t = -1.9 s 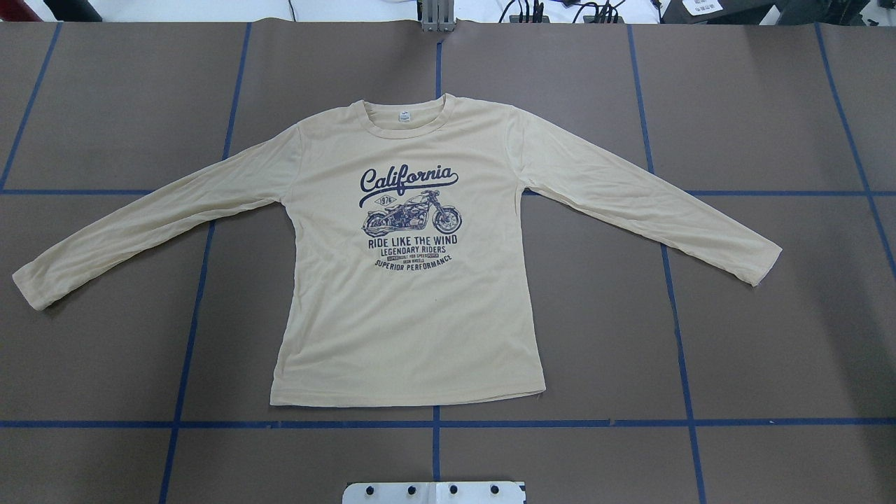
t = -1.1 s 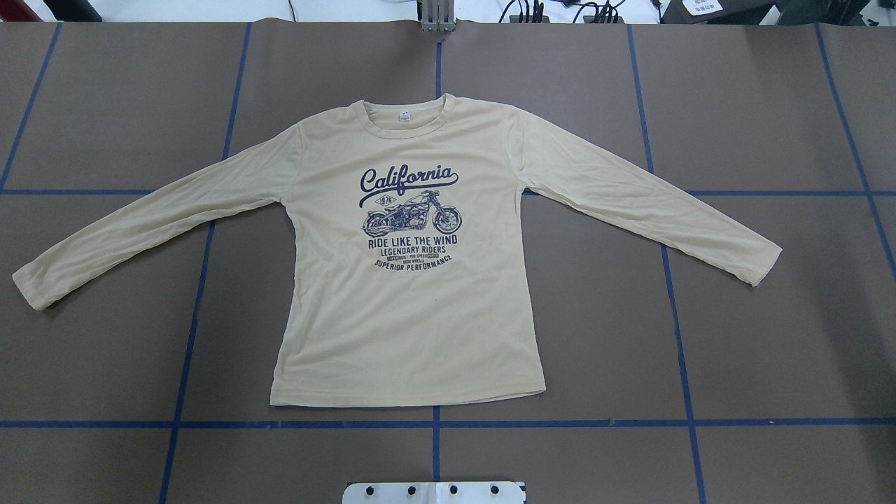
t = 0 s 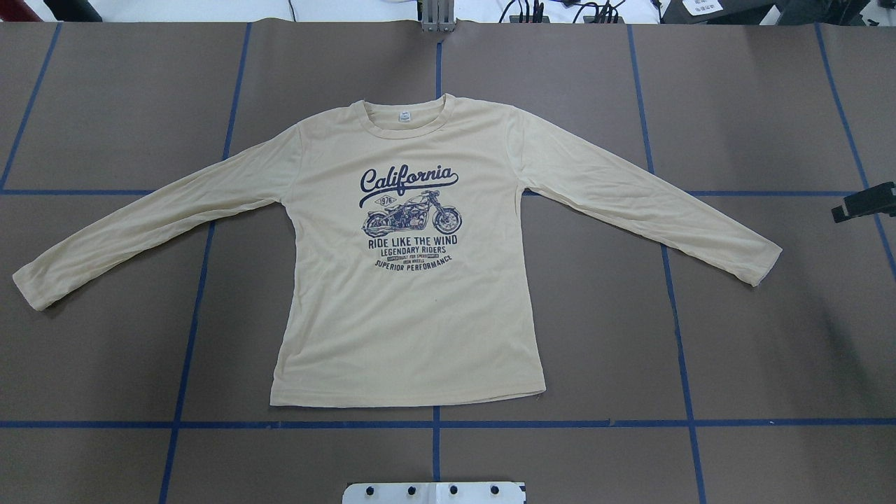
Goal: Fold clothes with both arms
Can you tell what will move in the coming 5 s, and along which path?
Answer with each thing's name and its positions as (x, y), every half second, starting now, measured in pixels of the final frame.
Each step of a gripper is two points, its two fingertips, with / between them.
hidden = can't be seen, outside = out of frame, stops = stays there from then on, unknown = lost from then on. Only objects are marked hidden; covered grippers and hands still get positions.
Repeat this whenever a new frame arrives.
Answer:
robot's right gripper: (836, 216)/(886, 210) (757, 216)/(804, 216) (727, 239)/(769, 244) (737, 262)/(774, 265) (734, 267)/(766, 269) (736, 267)/(759, 268) (737, 270)/(758, 271) (738, 273)/(759, 274) (739, 277)/(758, 278) (749, 279)/(750, 279) (742, 270)/(743, 270)

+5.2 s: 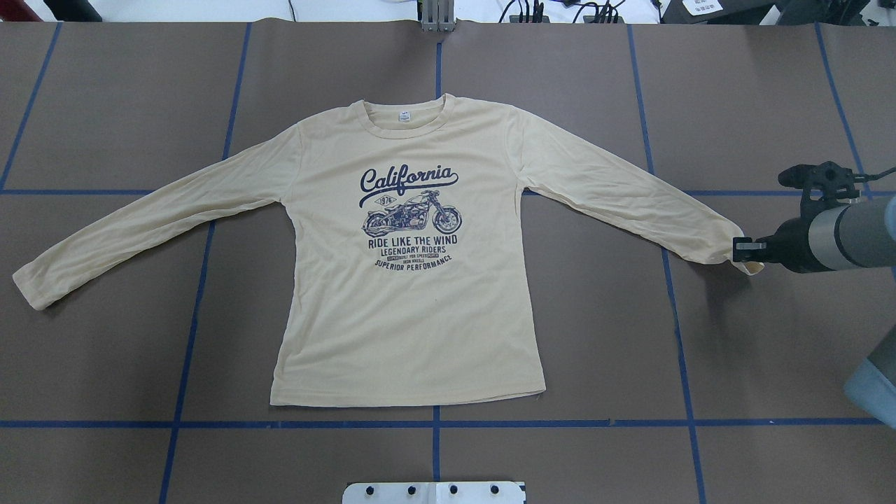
cream long-sleeve shirt: (403, 244) (396, 244) (388, 244) (378, 245) (373, 247) stops
robot's right gripper: (735, 256)/(736, 256) (677, 182)/(678, 183) (564, 104)/(566, 104) (428, 66)/(430, 67) (311, 103)/(312, 103) (272, 144)/(275, 144) (237, 137)/(277, 142) (280, 118)/(339, 125) (438, 109)/(498, 109) (639, 124)/(697, 108) (790, 158)/(843, 136)

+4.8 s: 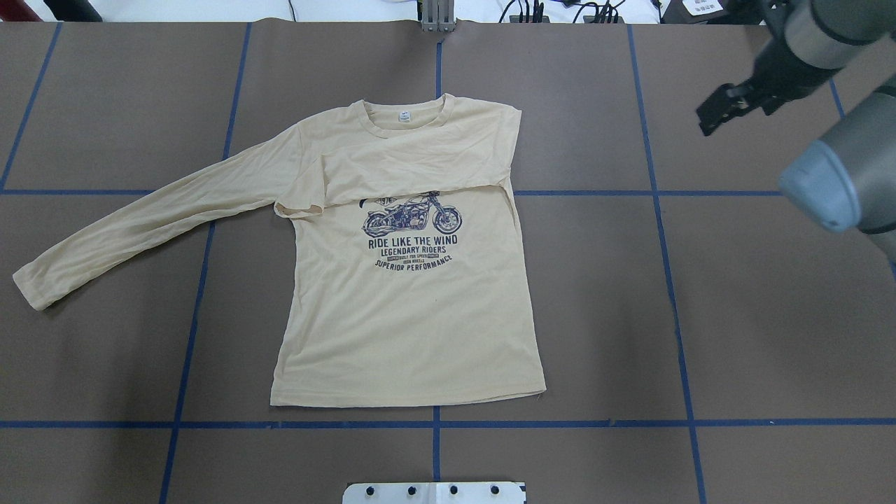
cream long-sleeve shirt: (371, 251) (371, 251) (371, 251) (371, 251) (371, 251) (371, 251) (371, 251) (371, 251) (372, 251) (379, 251) (396, 251)
robot's left gripper: outside outside outside/(34, 262) (7, 269)/(40, 273) (10, 271)/(39, 275) (15, 273)/(43, 278) (22, 275)/(45, 278) (36, 275)/(38, 276) (56, 268)/(58, 269) (129, 208)/(132, 208) (249, 129)/(251, 129)
robot's right gripper: (728, 135)/(784, 115) (821, 177)/(871, 155) (828, 182)/(878, 160) stops

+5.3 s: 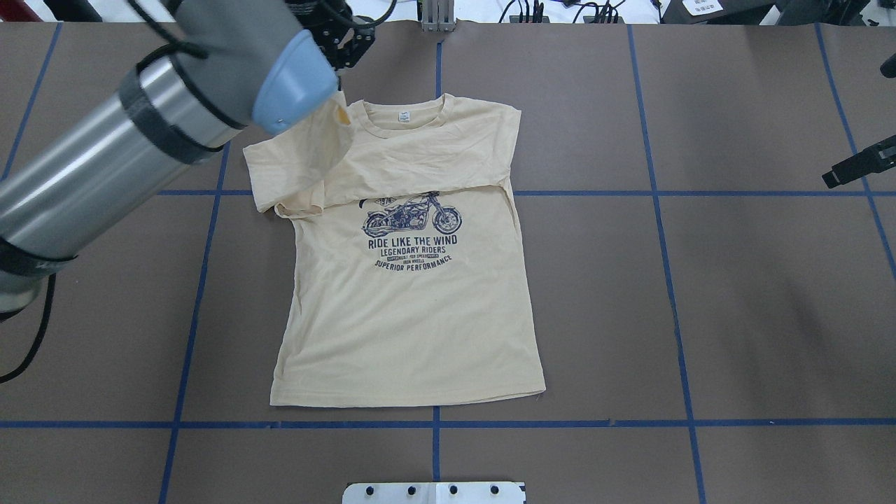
robot's left gripper: (337, 88)/(340, 88) (459, 127)/(461, 126) (498, 152)/(502, 150) (500, 153)/(545, 130) (434, 183)/(491, 170) (312, 236)/(369, 236) (234, 299)/(289, 305) (232, 375)/(282, 376) (258, 388)/(286, 387) (269, 395)/(291, 394) (278, 396)/(289, 396)
robot's right gripper: (828, 181)/(879, 160) (828, 181)/(878, 160) (827, 181)/(878, 161) (818, 177)/(869, 159) (738, 192)/(790, 185) (630, 270)/(686, 270) (580, 355)/(639, 355) (576, 369)/(634, 369) stops

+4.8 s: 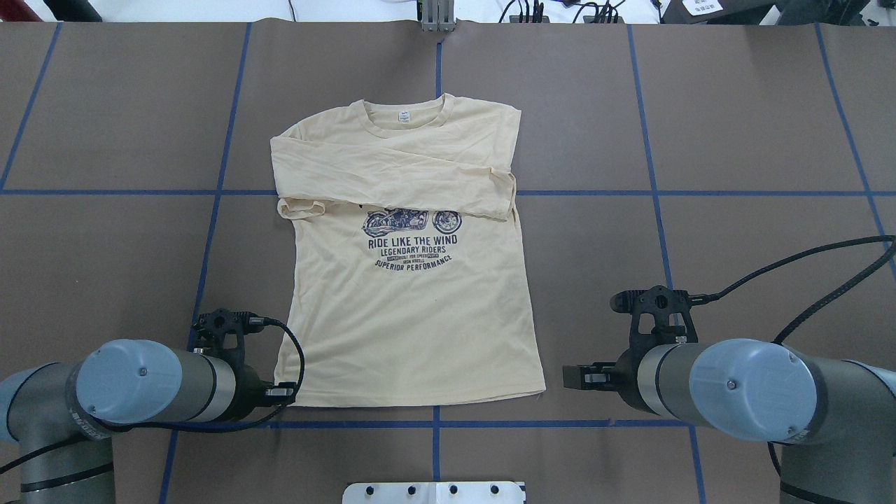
cream long-sleeve shirt: (406, 253) (406, 253) (406, 253) (406, 253) (406, 253) (406, 253) (406, 253) (406, 254) (406, 254) (407, 267) (409, 308)
robot's left gripper: (274, 396)/(292, 396) (281, 396)/(282, 396) (280, 396)/(281, 396) (281, 397)/(281, 397) (281, 397)/(282, 397) (281, 397)/(282, 397) (282, 397)/(283, 397) (282, 397)/(282, 397) (282, 397)/(283, 397) (284, 401)/(285, 401) (284, 443)/(285, 443)
robot's right gripper: (574, 374)/(633, 373) (573, 376)/(632, 375) (544, 391)/(601, 391) (527, 396)/(573, 396) (535, 389)/(563, 389) (524, 383)/(549, 383) (525, 380)/(549, 380) (529, 380)/(546, 381) (533, 382)/(543, 382) (544, 376)/(545, 376) (578, 412)/(579, 412)

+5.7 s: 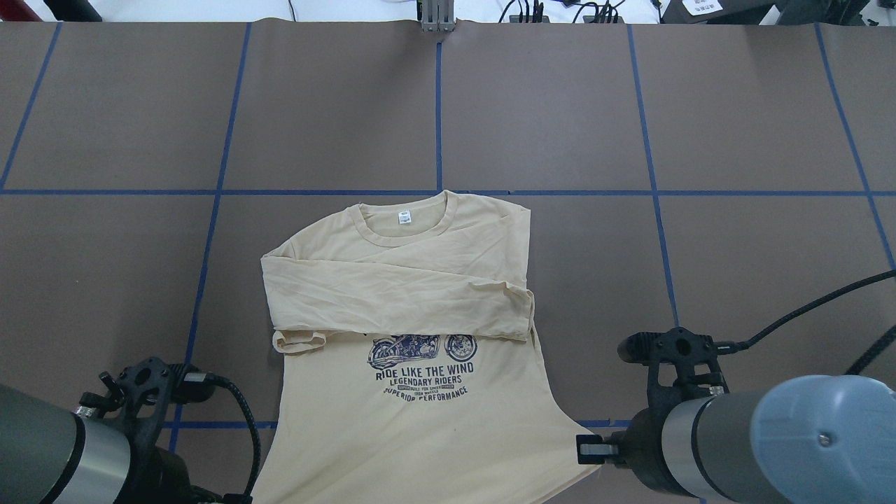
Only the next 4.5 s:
cream long-sleeve shirt: (413, 367) (407, 327) (407, 303) (406, 295) stops
robot's left gripper: outside (273, 414)/(274, 414) (271, 312)/(272, 312) (277, 254)/(278, 254) (277, 241)/(278, 241) (276, 229)/(277, 229) (247, 229)/(283, 233) (228, 284)/(281, 290) (257, 350)/(309, 353) (271, 364)/(314, 367)
robot's right gripper: (594, 450)/(595, 450) (552, 350)/(553, 350) (540, 279)/(541, 280) (527, 234)/(528, 234) (520, 222)/(521, 222) (518, 214)/(520, 214) (497, 193)/(541, 198) (511, 190)/(562, 195) stops

